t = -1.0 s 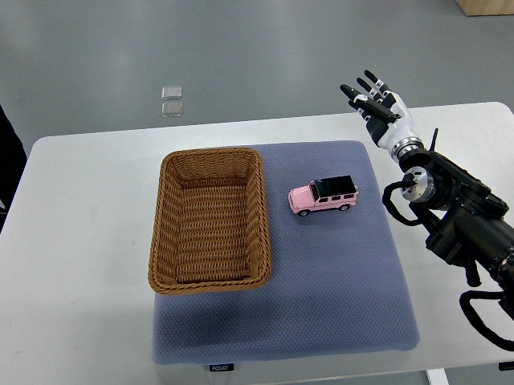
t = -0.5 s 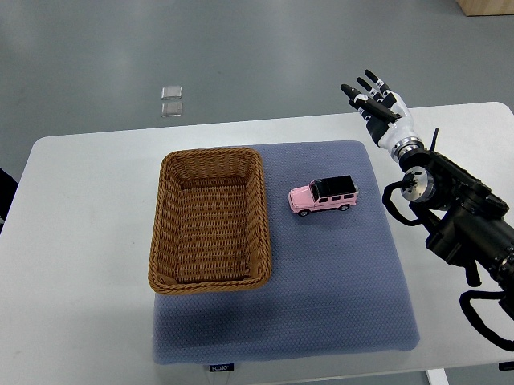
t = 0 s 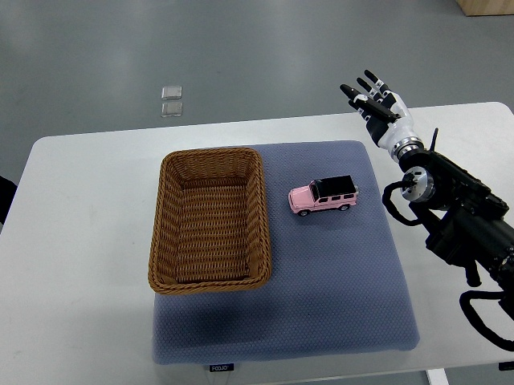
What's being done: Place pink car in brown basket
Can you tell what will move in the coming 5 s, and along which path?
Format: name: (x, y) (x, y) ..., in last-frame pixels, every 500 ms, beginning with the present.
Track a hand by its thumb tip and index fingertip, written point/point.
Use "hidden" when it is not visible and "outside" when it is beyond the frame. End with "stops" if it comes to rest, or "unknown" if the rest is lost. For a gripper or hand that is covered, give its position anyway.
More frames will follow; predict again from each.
pink toy car: (324, 196) (324, 196) (324, 196) (324, 196) (324, 196) (324, 196) (320, 196) (323, 184) (312, 149) (282, 122) (220, 190)
white and black robot hand: (357, 99)/(342, 87) (356, 99)/(341, 87) (350, 125)/(327, 107) (343, 158)/(311, 131) (336, 192)/(294, 156) (351, 200)/(320, 163) (350, 202)/(322, 174) (353, 192)/(328, 164) (343, 158)/(319, 128) (315, 131)/(290, 99) (253, 193)/(225, 163)

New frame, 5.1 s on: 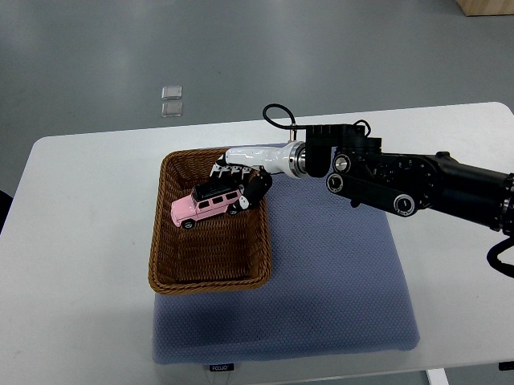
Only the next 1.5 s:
pink toy car: (207, 204) (209, 222) stops
white and black robot hand: (240, 205)/(212, 176) (241, 222)/(207, 185) (242, 178)/(217, 129) (304, 104)/(285, 78)

